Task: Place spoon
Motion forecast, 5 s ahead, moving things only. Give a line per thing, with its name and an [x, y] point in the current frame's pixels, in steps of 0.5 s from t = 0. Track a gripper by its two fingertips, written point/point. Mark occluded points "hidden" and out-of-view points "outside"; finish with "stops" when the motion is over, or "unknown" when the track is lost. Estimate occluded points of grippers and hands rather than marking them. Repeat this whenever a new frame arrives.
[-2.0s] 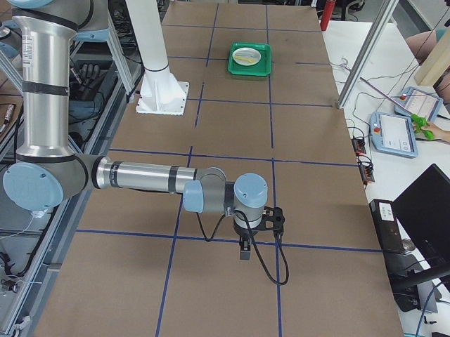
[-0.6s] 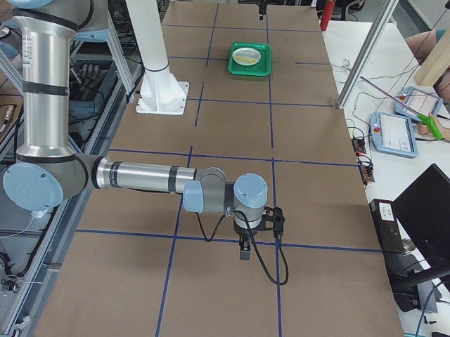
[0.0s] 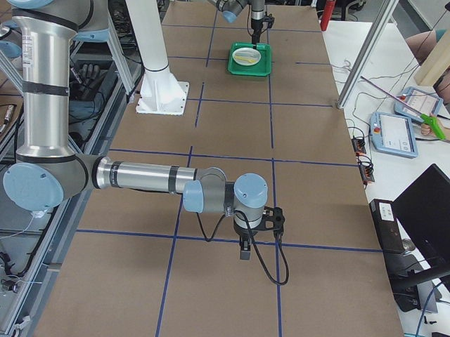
right gripper: [255, 49]/[255, 46] [249, 57]/[249, 54] [247, 59]/[248, 56] [247, 60]/[247, 58] [246, 61]/[247, 58] [246, 61]/[246, 59] [246, 61]/[246, 59] [245, 61]/[245, 59] [244, 62]/[244, 60] [245, 65]/[245, 63] [247, 68]/[247, 67]

